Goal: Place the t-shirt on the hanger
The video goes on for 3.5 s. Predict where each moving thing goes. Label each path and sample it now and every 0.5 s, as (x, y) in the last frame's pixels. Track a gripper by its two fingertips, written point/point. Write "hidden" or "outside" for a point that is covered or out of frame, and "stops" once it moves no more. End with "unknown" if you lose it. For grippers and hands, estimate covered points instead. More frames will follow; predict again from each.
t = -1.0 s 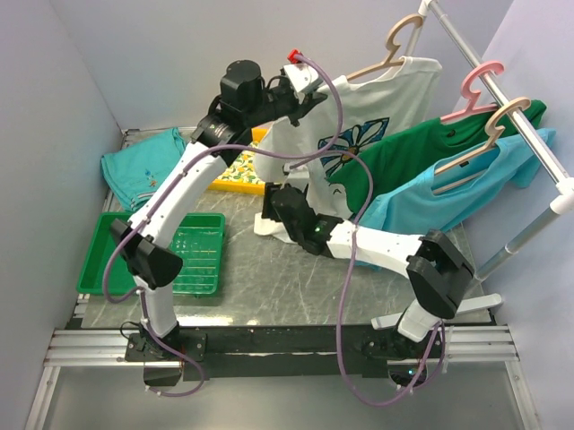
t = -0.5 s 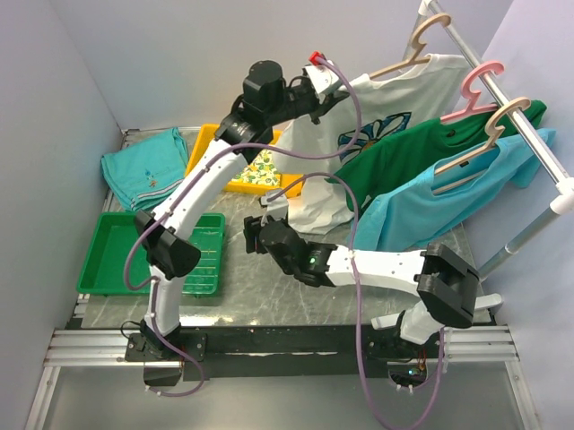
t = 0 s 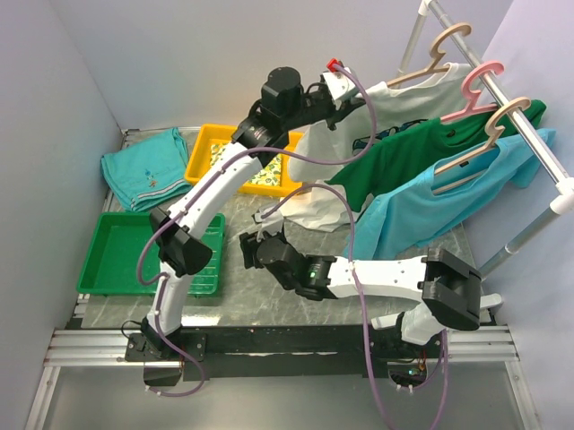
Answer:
beige hanger: (429, 69) (437, 72) (441, 73) (441, 74) (440, 78) stops
robot's left gripper: (366, 99)/(366, 100) (376, 105)/(376, 106) (379, 106)/(379, 107) (380, 108)/(381, 109) (369, 72)/(387, 102) (259, 59)/(292, 77) (214, 187)/(243, 184) (204, 220)/(231, 211)
robot's right gripper: (242, 244)/(261, 235) (243, 246)/(262, 237) (244, 245)/(263, 236) (243, 245)/(263, 236) (244, 245)/(264, 236) (244, 240)/(267, 230) (254, 228)/(279, 219) (260, 234)/(285, 225)

